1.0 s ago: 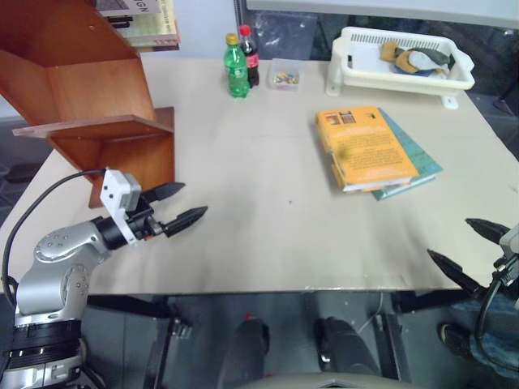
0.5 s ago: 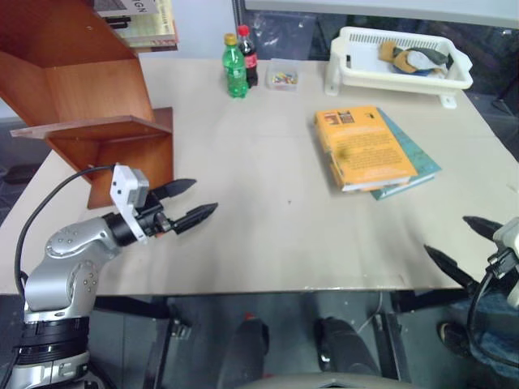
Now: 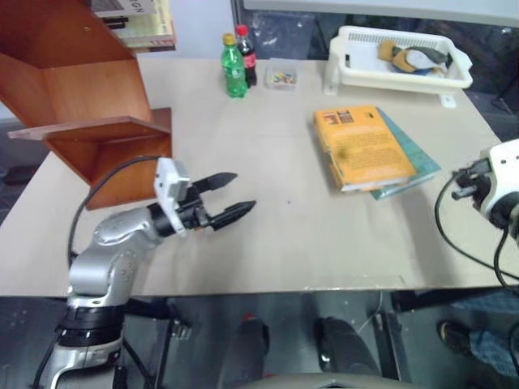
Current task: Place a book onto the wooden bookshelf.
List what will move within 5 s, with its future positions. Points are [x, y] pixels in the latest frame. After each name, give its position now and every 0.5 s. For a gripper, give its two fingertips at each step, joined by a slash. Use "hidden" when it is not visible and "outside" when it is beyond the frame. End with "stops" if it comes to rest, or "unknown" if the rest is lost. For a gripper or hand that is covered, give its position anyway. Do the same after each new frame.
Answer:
orange paperback book: [364, 148] [364, 148] [347, 142] [334, 136] [332, 135] [332, 135] [333, 134] [336, 134] [337, 133] [341, 134] [337, 133]
teal hardcover book: [381, 152] [381, 152] [368, 147] [363, 146] [362, 146] [362, 146] [363, 145] [365, 144] [364, 144] [369, 144] [364, 143]
left gripper: [238, 174]/[256, 202] [258, 169]/[278, 198] [249, 172]/[271, 199] [246, 175]/[269, 201] [247, 174]/[269, 200] [247, 175]/[268, 202] [243, 177]/[265, 202] [242, 176]/[265, 201] [245, 173]/[267, 198] [248, 168]/[273, 188] [307, 143]/[291, 161]
right gripper: [457, 180]/[482, 182] [444, 139]/[461, 152] [413, 153]/[431, 166] [419, 159]/[438, 168] [388, 182]/[411, 177] [329, 181]/[349, 169] [313, 184]/[332, 173] [331, 183]/[352, 175] [335, 187]/[358, 177] [328, 197]/[353, 183] [328, 199]/[360, 172]

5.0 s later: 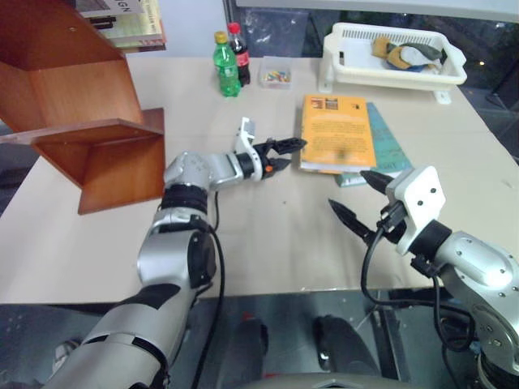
orange paperback book: [337, 133] [345, 134] [353, 136] [357, 141] [349, 139] [347, 113] [307, 68] [151, 73] [84, 91] [81, 113] [88, 109]
left gripper: [307, 143]/[291, 161] [322, 148]/[313, 166] [329, 153]/[321, 166] [334, 157]/[326, 169] [327, 157]/[319, 169] [310, 142]/[301, 146] [229, 100]/[214, 83] [90, 73]/[78, 58] [12, 81]/[6, 65] outside [47, 112]/[0, 45]
right gripper: [328, 199]/[360, 172] [357, 203]/[395, 176] [365, 205]/[404, 180] [370, 211]/[409, 188] [373, 210]/[411, 190] [369, 204]/[407, 183] [375, 191]/[407, 164] [362, 186]/[385, 148] [350, 186]/[369, 146] [341, 183]/[359, 140] [333, 180]/[347, 139]

